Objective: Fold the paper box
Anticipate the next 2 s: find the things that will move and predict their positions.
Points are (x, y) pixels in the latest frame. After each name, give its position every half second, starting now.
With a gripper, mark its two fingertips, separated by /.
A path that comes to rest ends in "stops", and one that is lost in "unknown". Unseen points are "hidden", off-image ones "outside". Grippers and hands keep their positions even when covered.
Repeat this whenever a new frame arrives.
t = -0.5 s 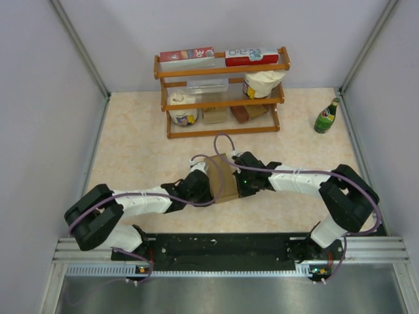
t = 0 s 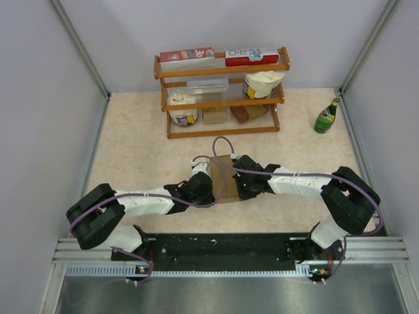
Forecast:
brown cardboard box: (225, 179) (226, 187) (227, 187) stops
robot's left gripper: (215, 201)/(215, 201) (203, 208)/(203, 208) (208, 178)/(208, 178) (215, 179)/(215, 179) (179, 177)/(199, 175)
robot's right gripper: (239, 199)/(239, 199) (252, 199)/(252, 199) (241, 173)/(241, 173) (239, 174)/(239, 174) (265, 162)/(278, 163)

